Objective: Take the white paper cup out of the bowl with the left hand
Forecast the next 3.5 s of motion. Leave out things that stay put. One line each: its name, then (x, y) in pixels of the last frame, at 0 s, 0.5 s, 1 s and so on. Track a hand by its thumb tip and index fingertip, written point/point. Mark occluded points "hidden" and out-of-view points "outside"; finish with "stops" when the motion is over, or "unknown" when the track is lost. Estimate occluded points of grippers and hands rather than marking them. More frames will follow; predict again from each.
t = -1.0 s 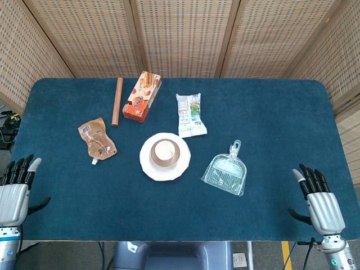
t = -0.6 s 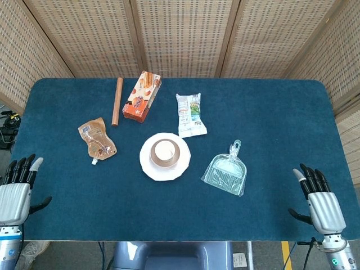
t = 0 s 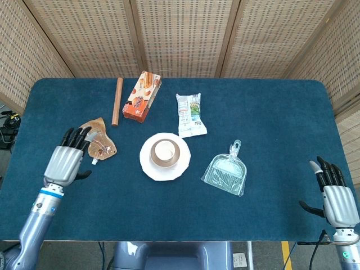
white paper cup: (165, 150) (165, 150) (165, 150) (165, 150) (138, 140) (119, 151) stops
left hand: (91, 172)/(96, 133) (139, 159)/(153, 130) (158, 164)/(172, 137) (159, 160)/(172, 138) (130, 151)/(143, 126) (112, 160)/(123, 138) (115, 167)/(127, 133) (83, 173)/(85, 136)
right hand: (300, 202)/(311, 162) (312, 196)/(328, 157) (317, 195)/(336, 156) (318, 195)/(337, 156) (317, 196)/(335, 156) (312, 197)/(327, 158) (310, 199)/(326, 159) (310, 199)/(323, 159)

